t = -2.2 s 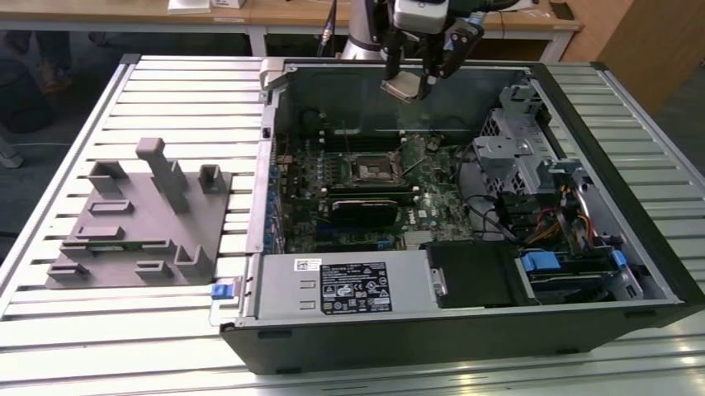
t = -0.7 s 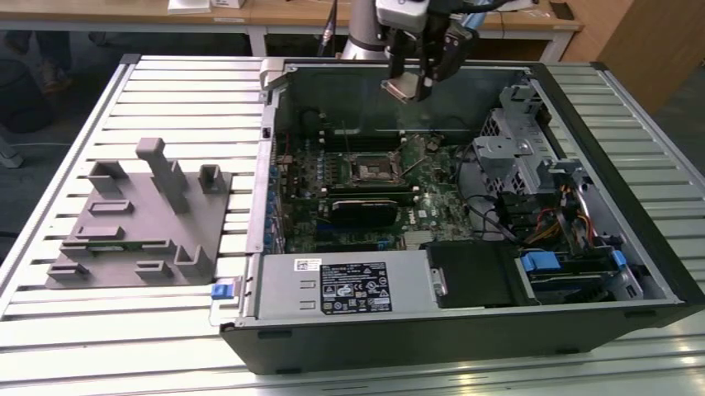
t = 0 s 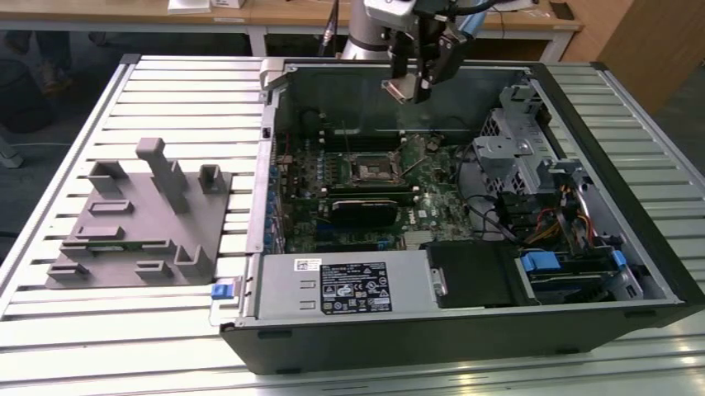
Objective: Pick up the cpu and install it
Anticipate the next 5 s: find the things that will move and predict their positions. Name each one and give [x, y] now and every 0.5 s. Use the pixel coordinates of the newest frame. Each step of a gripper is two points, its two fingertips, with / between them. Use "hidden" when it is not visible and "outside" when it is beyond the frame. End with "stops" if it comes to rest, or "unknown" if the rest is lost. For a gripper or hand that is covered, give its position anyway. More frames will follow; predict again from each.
square silver CPU chip: [404, 89] [404, 90] [404, 91] [403, 95] [402, 98] [401, 101] [400, 105] [397, 107] [395, 109] [392, 111] [390, 114]
gripper: [416, 110]/[397, 90] [415, 112]/[398, 91] [414, 114]/[399, 92] [413, 117]/[400, 95] [411, 121]/[400, 99] [407, 123]/[398, 101] [405, 126]/[397, 105] [403, 129]/[397, 108] [394, 130]/[389, 109] stops

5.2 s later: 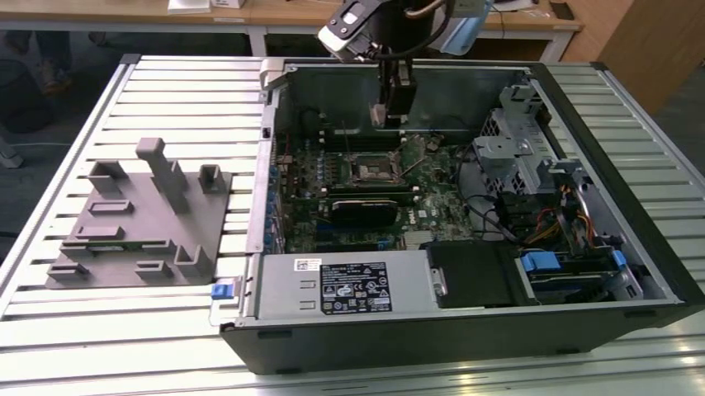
square silver CPU chip: [389, 114] [388, 117] [388, 119] [388, 120] [388, 121] [388, 122] [388, 123] [388, 125] [387, 128] [386, 132] [385, 136]
gripper: [390, 135]/[386, 114] [390, 137]/[385, 116] [389, 139]/[385, 118] [389, 140]/[385, 119] [389, 141]/[385, 120] [389, 142]/[385, 121] [388, 143]/[385, 122] [388, 144]/[384, 123] [388, 146]/[384, 125] [387, 150]/[384, 129] [386, 155]/[381, 134]

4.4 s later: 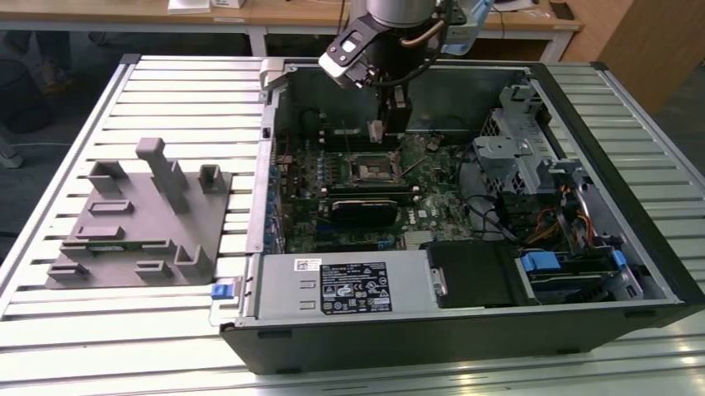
square silver CPU chip: [387, 131] [385, 135] [384, 138] [384, 140] [383, 142] [382, 145] [381, 148] [380, 152] [379, 155] stops
gripper: [387, 149]/[384, 129] [387, 154]/[382, 134] [386, 156]/[381, 136] [386, 157]/[381, 137] [385, 160]/[380, 140] [384, 163]/[379, 142] [382, 165]/[378, 145] [381, 169]/[377, 149] [380, 172]/[377, 152] stops

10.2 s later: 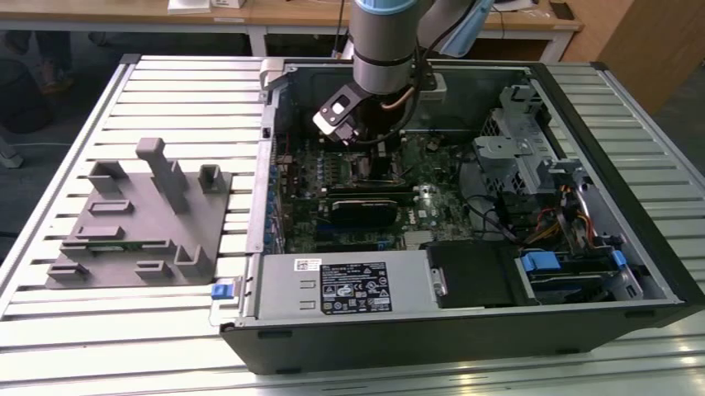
gripper: [375, 183]/[373, 164] [375, 183]/[373, 164] [375, 183]/[373, 164] [375, 184]/[372, 162] [375, 185]/[372, 160] [376, 183]/[373, 158] [375, 178]/[373, 161] [375, 173]/[374, 166] stops

